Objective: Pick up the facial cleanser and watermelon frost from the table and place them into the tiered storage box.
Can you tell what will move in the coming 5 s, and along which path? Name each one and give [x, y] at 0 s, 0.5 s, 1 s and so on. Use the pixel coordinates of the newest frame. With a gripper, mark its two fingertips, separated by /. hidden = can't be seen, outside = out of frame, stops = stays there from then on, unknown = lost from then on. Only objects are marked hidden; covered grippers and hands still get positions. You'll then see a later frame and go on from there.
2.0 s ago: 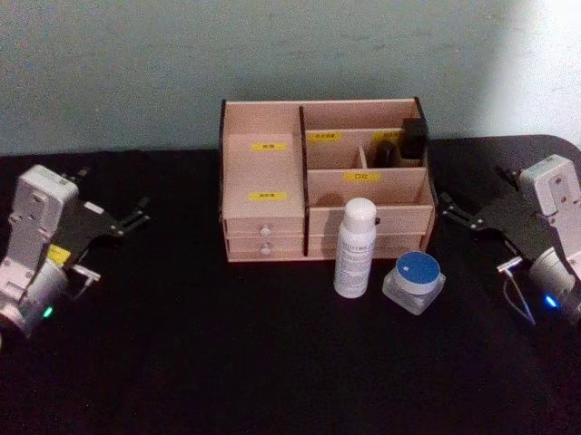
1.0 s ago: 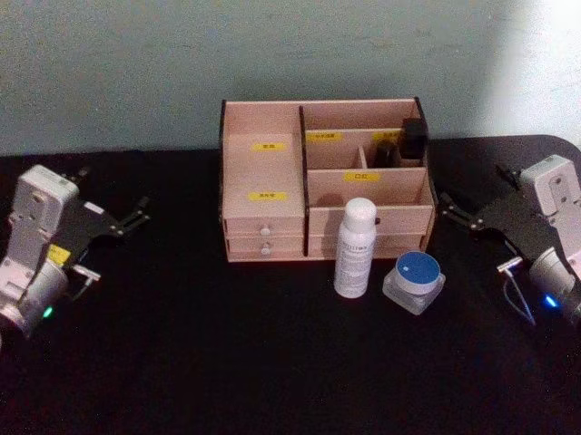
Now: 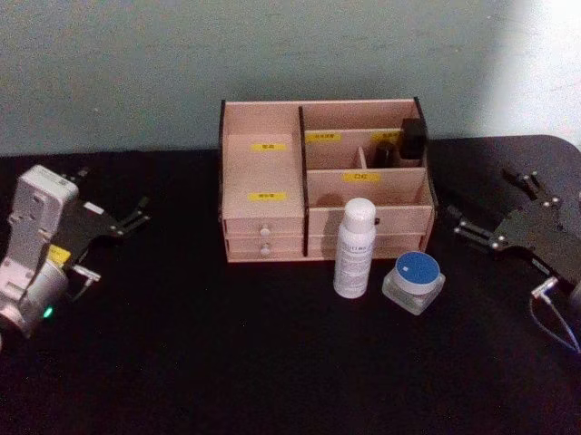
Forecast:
white spray bottle: [355, 248] [355, 248] [355, 248] [355, 248] [355, 248] [355, 248] [355, 248] [355, 248] [355, 248] [358, 236] [361, 221]
robot's right gripper: [452, 209]/[505, 170] [412, 246]/[455, 199] [374, 265]/[411, 219] [357, 267]/[392, 225] [348, 258]/[383, 218] [337, 256]/[372, 218] [335, 256]/[370, 219] [336, 254]/[368, 220] [341, 247]/[362, 225] [341, 247]/[362, 225] [345, 235]/[365, 211]

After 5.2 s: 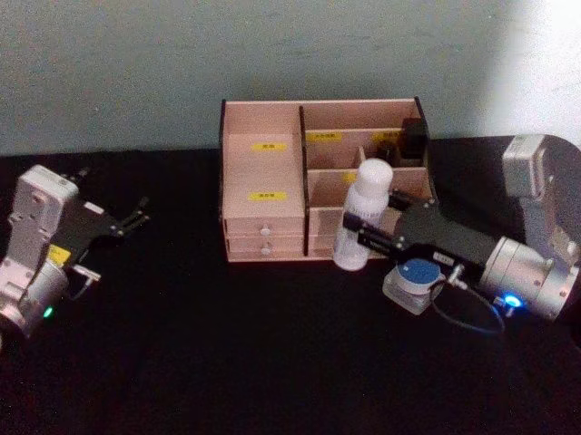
white spray bottle: [362, 215] [361, 179] [359, 142] [357, 113] [352, 114] [349, 124] [347, 139] [346, 140] stops
robot's right gripper: [349, 213]/[369, 190] [354, 139]/[378, 119] [348, 114]/[373, 96] [342, 110]/[367, 92] [338, 110]/[362, 92] [336, 120]/[359, 103] [334, 134]/[357, 118] [335, 138]/[357, 123] [335, 138]/[358, 123] [329, 143]/[366, 119] [328, 140]/[367, 113]

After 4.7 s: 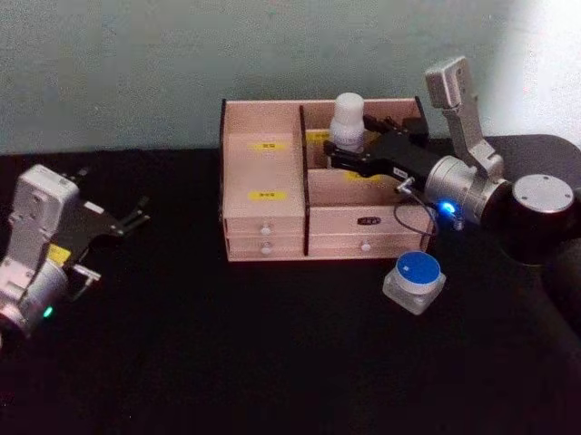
robot's right gripper: [328, 144]/[367, 118] [333, 135]/[372, 107] [378, 138]/[419, 106] [415, 192]/[454, 156] [421, 254]/[457, 218] [414, 274]/[449, 240] [407, 281]/[441, 247] [402, 285]/[436, 252] stops

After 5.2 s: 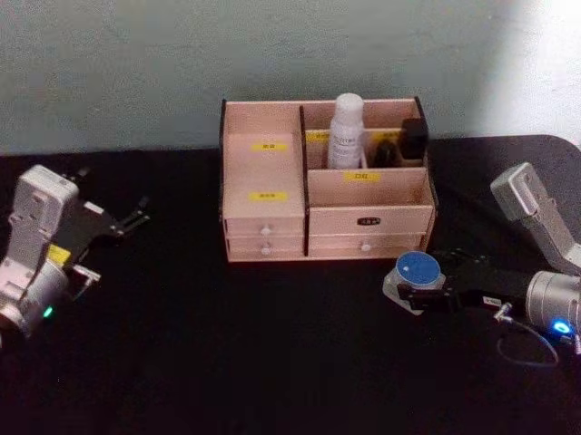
clear jar with blue lid: [414, 283] [413, 283] [413, 283] [404, 275] [388, 263] [357, 235] [324, 209] [296, 189] [281, 181] [275, 180] [269, 179]
robot's right gripper: [402, 287]/[436, 255] [406, 282]/[430, 259] [406, 282]/[430, 259] [406, 276]/[430, 252] [387, 267]/[407, 239] [356, 238]/[375, 208] [321, 213]/[340, 182] [292, 191]/[311, 161] [275, 182]/[295, 154] [265, 173]/[286, 147] [259, 175]/[279, 150]

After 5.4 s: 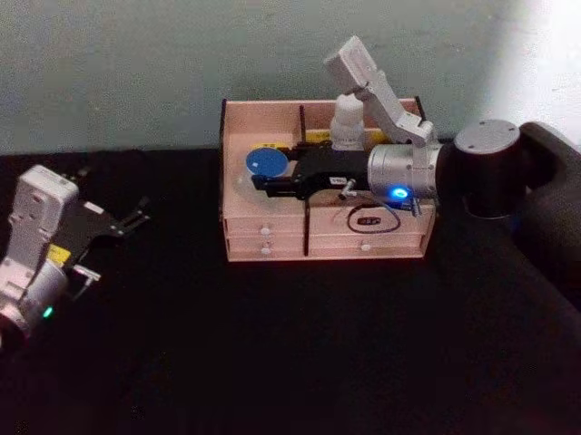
robot's right gripper: [257, 178]/[277, 153] [257, 176]/[278, 152] [256, 180]/[280, 151] [255, 183]/[284, 148] [261, 172]/[291, 134] [318, 206]/[344, 165] [452, 186]/[498, 150] [502, 193]/[560, 167] [496, 204]/[553, 180] stops

